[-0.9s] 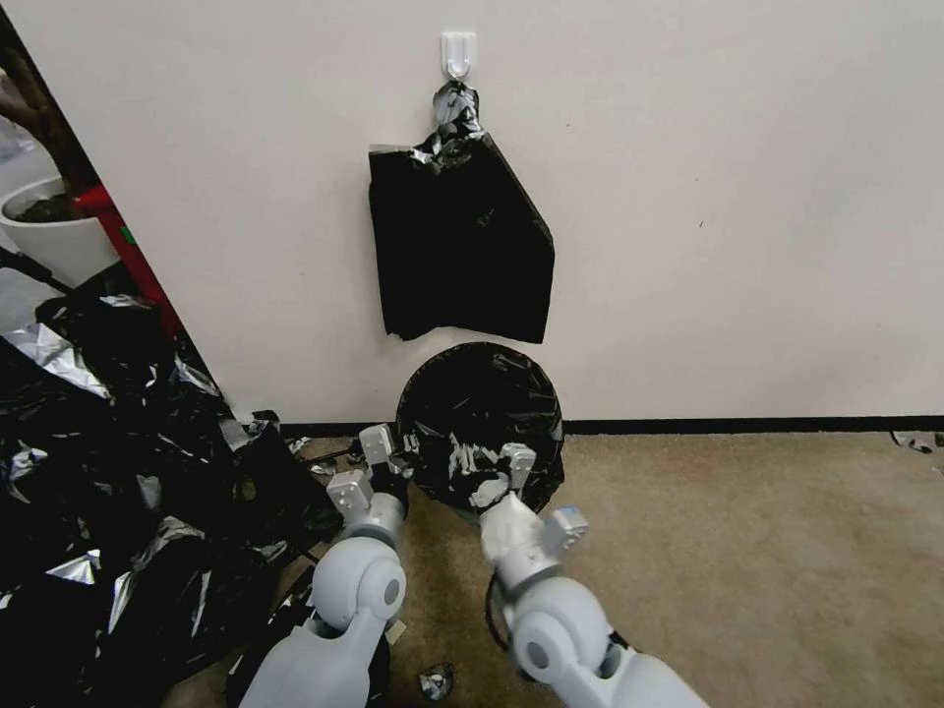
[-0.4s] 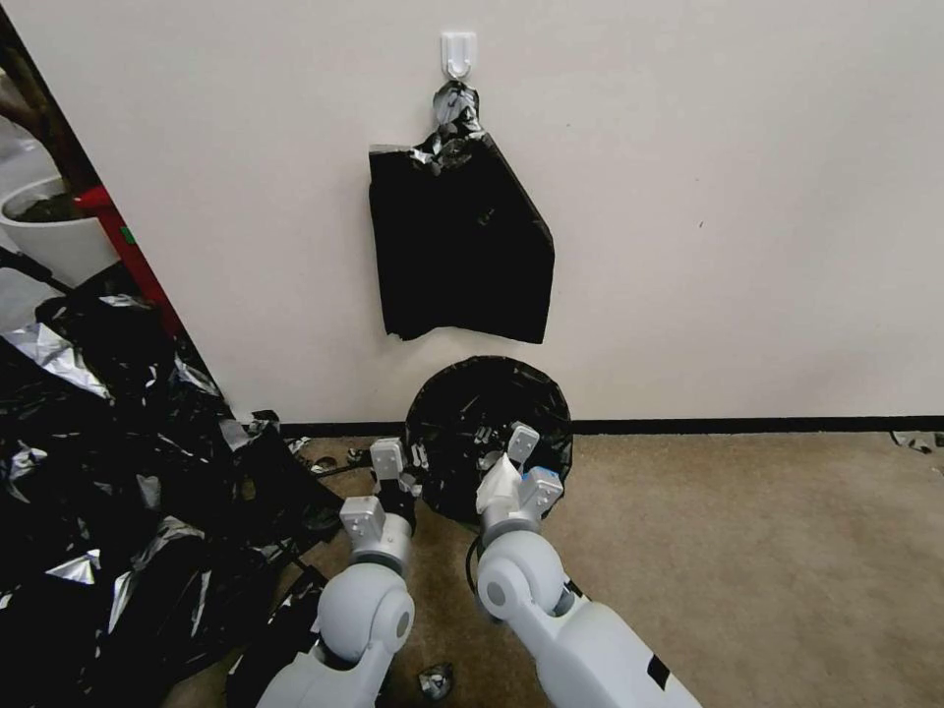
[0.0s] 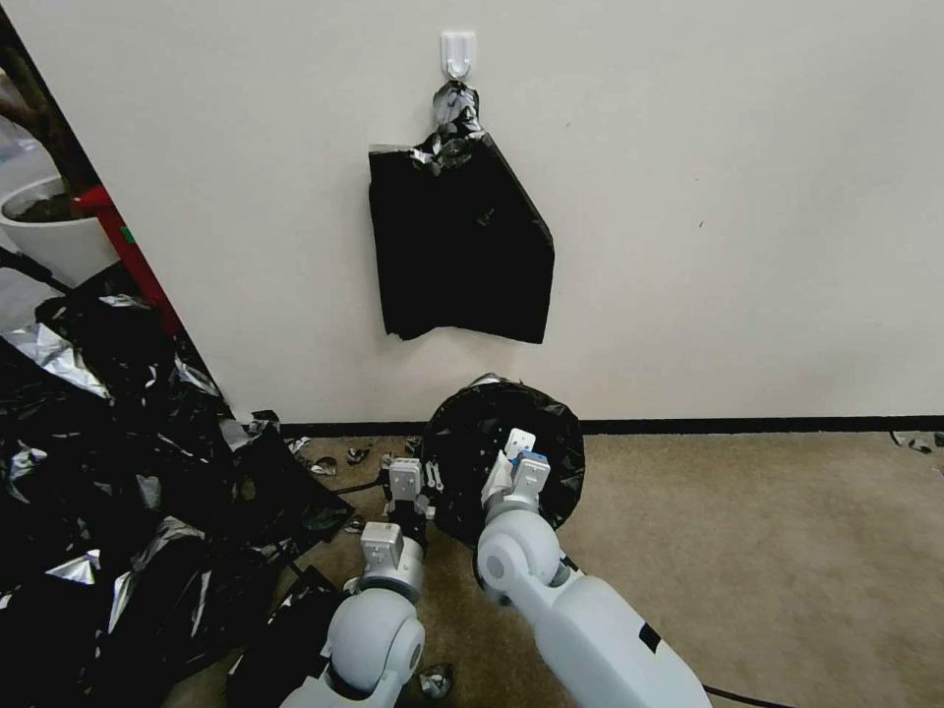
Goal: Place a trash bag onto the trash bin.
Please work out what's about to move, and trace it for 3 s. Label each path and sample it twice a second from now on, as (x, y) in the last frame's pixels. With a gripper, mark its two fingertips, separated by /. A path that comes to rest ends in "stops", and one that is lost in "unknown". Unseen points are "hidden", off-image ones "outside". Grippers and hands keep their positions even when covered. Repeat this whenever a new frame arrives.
black trash bag liner: (501, 462) (515, 474) (511, 477) (477, 488) (455, 482) (455, 470) (459, 468)
white round trash bin: (500, 462) (513, 472) (509, 477) (477, 492) (457, 491) (456, 482) (459, 479)
robot's left gripper: (431, 438)/(433, 438) (443, 452)/(445, 452) (447, 456)/(449, 455) (413, 477)/(415, 477) (393, 519)/(410, 512) (345, 498)/(395, 480) (242, 361)/(314, 358)
robot's right gripper: (496, 437)/(495, 437) (527, 445)/(527, 445) (537, 450)/(537, 450) (481, 460)/(457, 465) (536, 388)/(468, 402) (553, 392)/(486, 398) (683, 370)/(607, 370)

